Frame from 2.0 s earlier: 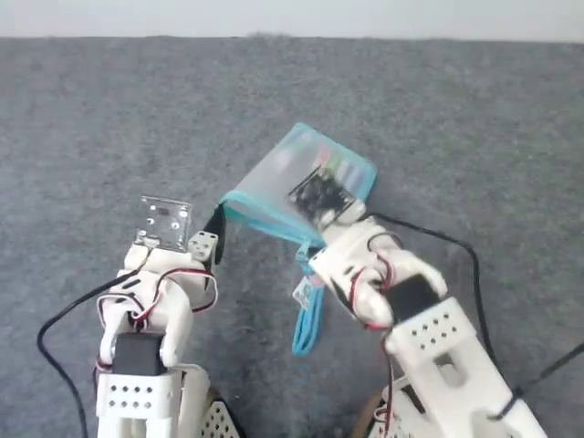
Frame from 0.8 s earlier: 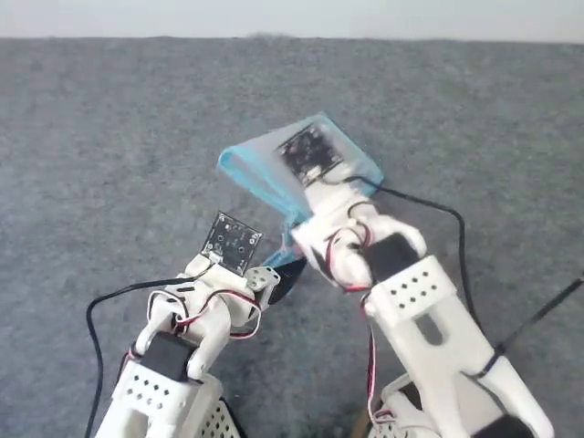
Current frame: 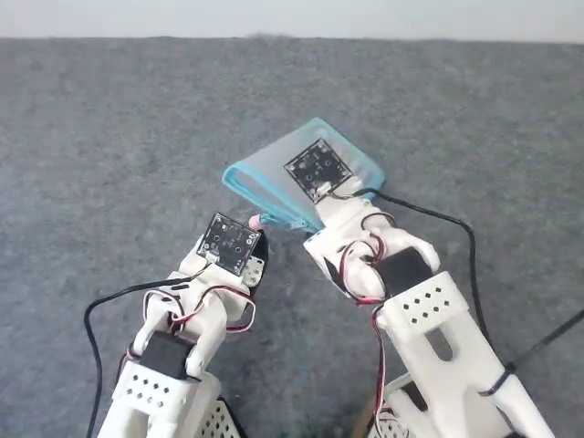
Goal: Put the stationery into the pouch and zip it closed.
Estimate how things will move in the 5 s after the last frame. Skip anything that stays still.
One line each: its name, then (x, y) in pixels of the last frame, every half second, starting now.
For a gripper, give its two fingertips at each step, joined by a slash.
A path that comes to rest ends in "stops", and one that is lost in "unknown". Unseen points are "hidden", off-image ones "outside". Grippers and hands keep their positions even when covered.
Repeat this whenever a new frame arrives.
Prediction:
translucent blue-trimmed zipper pouch with stationery: (308, 179) (311, 183) (316, 186) (335, 187) (345, 186) (344, 190) (342, 199) (339, 210) (347, 210) (358, 207) (355, 214)
left gripper: (255, 230)/(263, 231) (251, 228)/(257, 232) (220, 218)/(227, 220) (206, 220)/(213, 221) (215, 226)/(239, 235) (226, 231)/(265, 247) (224, 229)/(255, 243) (219, 222)/(233, 231) (220, 220)/(227, 227) (225, 221)/(233, 230) (225, 229)/(247, 246)
right gripper: (318, 214)/(326, 210) (319, 225)/(327, 221) (330, 227)/(337, 223) (352, 227)/(360, 223) (359, 223)/(366, 219) (353, 226)/(360, 221) (349, 236)/(356, 232) (346, 249)/(353, 244) (359, 250)/(366, 245) (375, 245)/(383, 240) (362, 248)/(375, 238)

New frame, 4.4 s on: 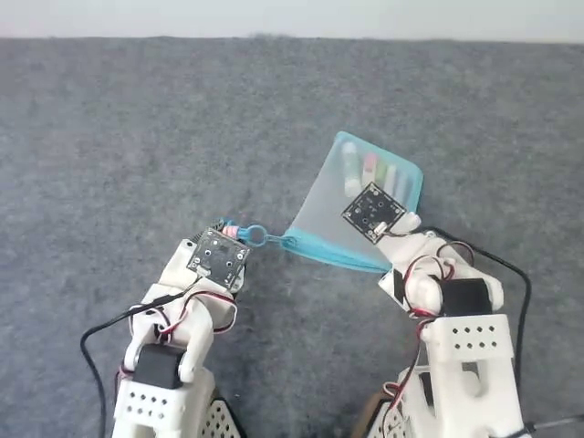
translucent blue-trimmed zipper pouch with stationery: (359, 206) (356, 213) (353, 219) (349, 225) (349, 225) (349, 225) (349, 225) (349, 225) (350, 223) (347, 220) (332, 216)
left gripper: (224, 220)/(231, 227) (225, 228)/(244, 243) (225, 235)/(257, 258) (225, 243)/(270, 274) (217, 237)/(266, 263) (230, 239)/(276, 266) (250, 235)/(291, 254) (266, 246)/(302, 266) (268, 249)/(299, 264) (245, 237)/(278, 249) (184, 198)/(229, 200)
right gripper: (378, 245)/(385, 240) (364, 247)/(376, 238) (351, 250)/(367, 236) (338, 253)/(359, 235) (355, 245)/(379, 231) (356, 245)/(379, 232) (372, 242)/(398, 232) (366, 250)/(389, 240) (367, 249)/(389, 239) (369, 245)/(392, 236) (369, 241)/(392, 232)

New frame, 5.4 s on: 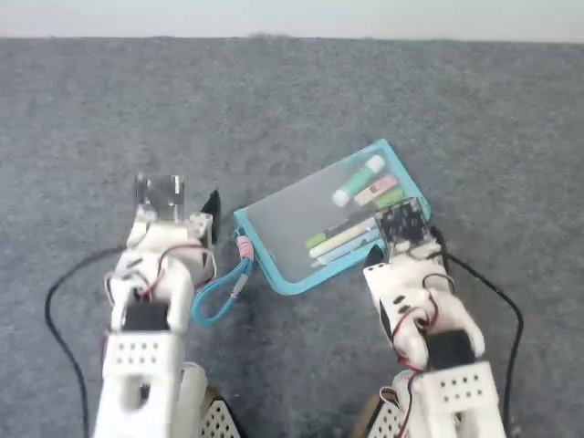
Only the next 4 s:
left gripper: (170, 189)/(216, 189) (165, 180)/(206, 179) (168, 210)/(211, 211) (176, 262)/(222, 265) (177, 272)/(223, 276) stops
right gripper: (376, 245)/(398, 235) (376, 231)/(393, 224) (405, 243)/(424, 238) (454, 280)/(475, 277) (447, 294)/(469, 289) (431, 299)/(453, 290) stops

